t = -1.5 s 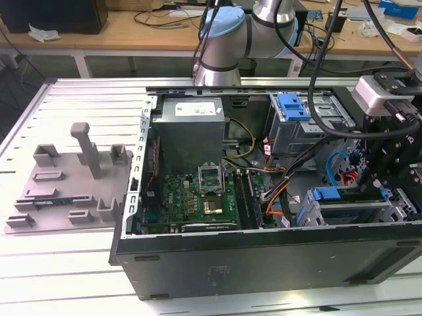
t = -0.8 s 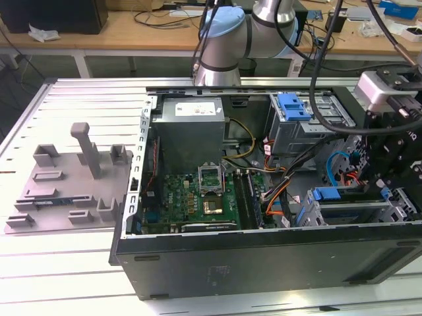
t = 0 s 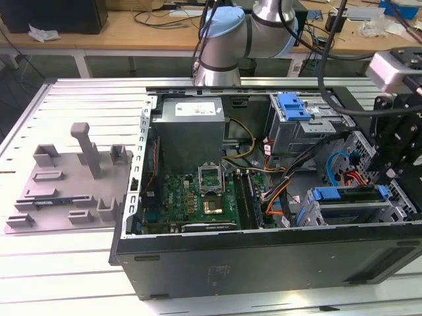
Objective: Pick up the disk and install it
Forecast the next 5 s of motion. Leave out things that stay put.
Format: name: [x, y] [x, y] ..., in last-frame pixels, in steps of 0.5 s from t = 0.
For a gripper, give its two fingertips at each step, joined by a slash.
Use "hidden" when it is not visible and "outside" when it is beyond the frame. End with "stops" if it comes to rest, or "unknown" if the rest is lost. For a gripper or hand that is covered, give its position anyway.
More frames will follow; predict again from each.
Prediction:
gripper: [375, 168]/[382, 179] [378, 160]/[386, 170] [378, 158]/[386, 168] [378, 158]/[385, 168] [378, 157]/[385, 168] [378, 157]/[385, 168] [373, 150]/[380, 160] [373, 150]/[381, 159] [369, 147]/[378, 155] [363, 149]/[372, 156] [358, 149]/[367, 157]

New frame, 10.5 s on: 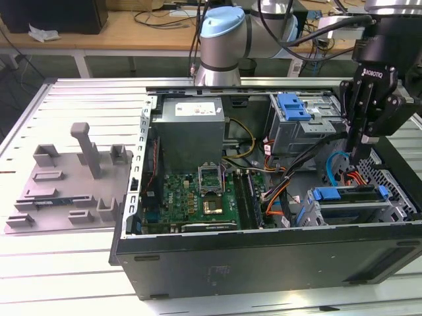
gripper: [352, 151]/[360, 156] [352, 151]/[359, 156] [354, 151]/[361, 157] [352, 153]/[359, 159] [352, 154]/[359, 159] [354, 156]/[357, 159] [354, 157]/[356, 159] [354, 157]/[356, 159] [353, 158]/[355, 160] [354, 161]/[355, 163] [354, 161]/[356, 164]

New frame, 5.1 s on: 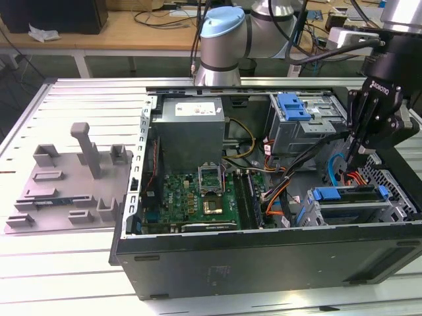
gripper: [354, 161]/[356, 163] [354, 162]/[356, 164] [356, 165]/[357, 168] [358, 167]/[360, 170] [361, 172]/[363, 175] [361, 172]/[362, 175] [361, 172]/[362, 175] [359, 171]/[361, 174] [359, 171]/[361, 174] [359, 172]/[361, 175] [360, 175]/[362, 178]

